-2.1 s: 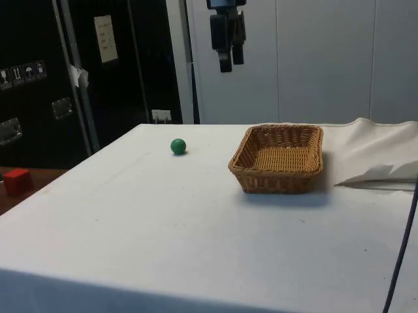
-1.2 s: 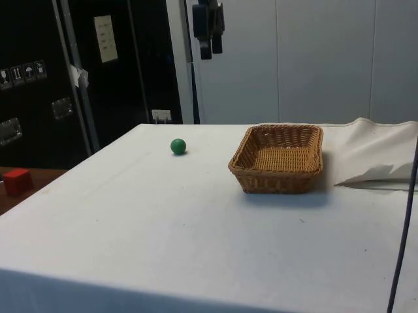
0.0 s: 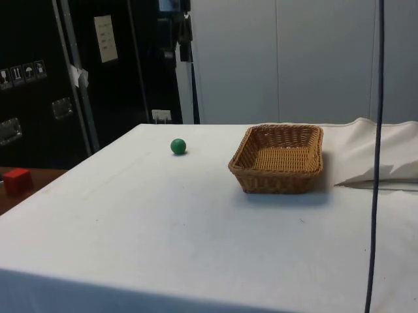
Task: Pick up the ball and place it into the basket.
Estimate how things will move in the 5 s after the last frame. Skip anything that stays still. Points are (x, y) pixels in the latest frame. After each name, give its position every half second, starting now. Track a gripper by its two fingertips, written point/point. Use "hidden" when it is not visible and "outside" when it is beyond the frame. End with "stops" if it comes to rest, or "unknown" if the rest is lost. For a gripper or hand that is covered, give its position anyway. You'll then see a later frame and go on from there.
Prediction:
green ball: (178, 146) (178, 146) (178, 146) (178, 146) (178, 146) (178, 146) (179, 146) (179, 146) (181, 145) (181, 140) (186, 124)
black two-finger gripper: (171, 67)/(185, 60) (168, 85)/(182, 78) (165, 103)/(178, 97) (165, 119)/(177, 113) (167, 134)/(179, 125) (167, 144)/(181, 134) (169, 147)/(182, 136) (174, 148)/(185, 137) (176, 149)/(184, 141) (177, 145)/(184, 137) (181, 129)/(188, 122)

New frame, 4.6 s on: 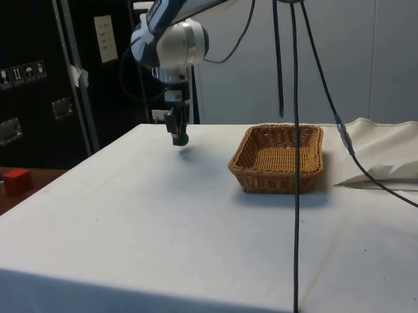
green ball: (181, 138) (187, 121) (193, 103) (201, 97) (208, 94) (214, 93) (220, 91) (226, 90) (237, 93) (248, 102) (261, 120)
black two-finger gripper: (177, 143)/(184, 136) (183, 126)/(189, 118) (188, 108)/(195, 101) (195, 101)/(203, 95) (203, 98)/(211, 92) (209, 97)/(216, 91) (215, 95)/(222, 89) (222, 95)/(228, 88) (233, 98)/(238, 91) (243, 108)/(249, 100) (257, 126)/(262, 117)

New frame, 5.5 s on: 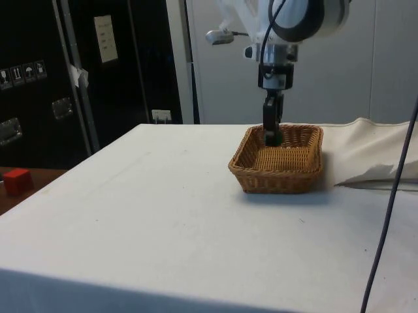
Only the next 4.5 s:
green ball: (275, 138) (276, 150) (272, 155) (266, 155) (261, 155) stops
black two-finger gripper: (270, 145)/(276, 134) (272, 150)/(278, 140) (269, 148)/(277, 138) (264, 144)/(272, 134) (254, 139)/(264, 129) (243, 131)/(253, 122) (232, 125)/(241, 115) (222, 118)/(231, 107) (215, 107)/(224, 97) (211, 97)/(222, 87)

